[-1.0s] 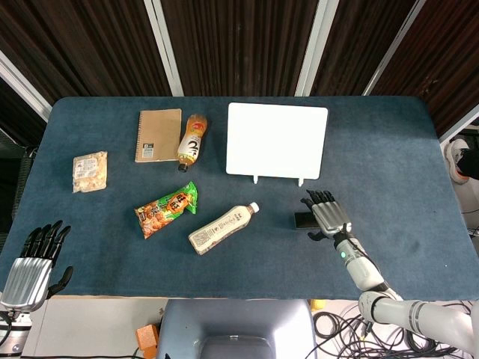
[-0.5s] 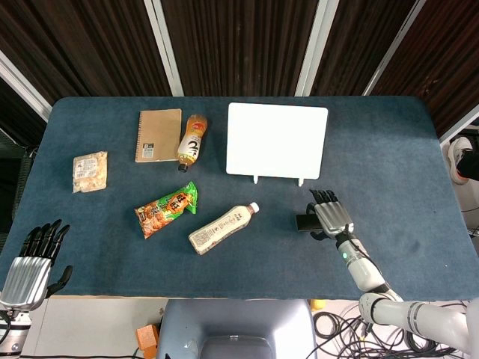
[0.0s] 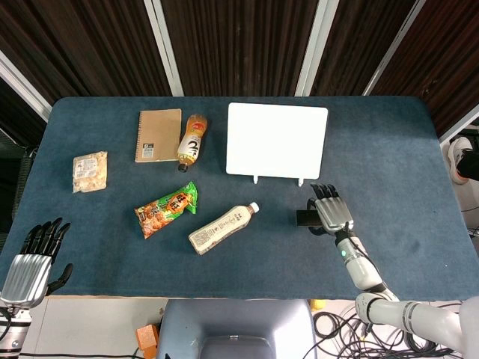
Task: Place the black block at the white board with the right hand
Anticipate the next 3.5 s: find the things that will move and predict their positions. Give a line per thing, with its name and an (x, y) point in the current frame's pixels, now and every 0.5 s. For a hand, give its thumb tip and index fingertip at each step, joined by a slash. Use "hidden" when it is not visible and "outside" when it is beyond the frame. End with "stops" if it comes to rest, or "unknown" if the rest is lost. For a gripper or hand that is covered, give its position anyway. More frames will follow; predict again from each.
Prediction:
black block: (314, 218) (314, 169) (307, 150) (290, 156) (294, 156) (298, 155) stops
right robot hand: (311, 227)/(309, 204) (310, 179)/(309, 156) (299, 159)/(296, 138) (283, 165)/(279, 143) (286, 165)/(281, 145) (290, 163)/(286, 142) (293, 161)/(288, 136) (308, 168)/(301, 136)

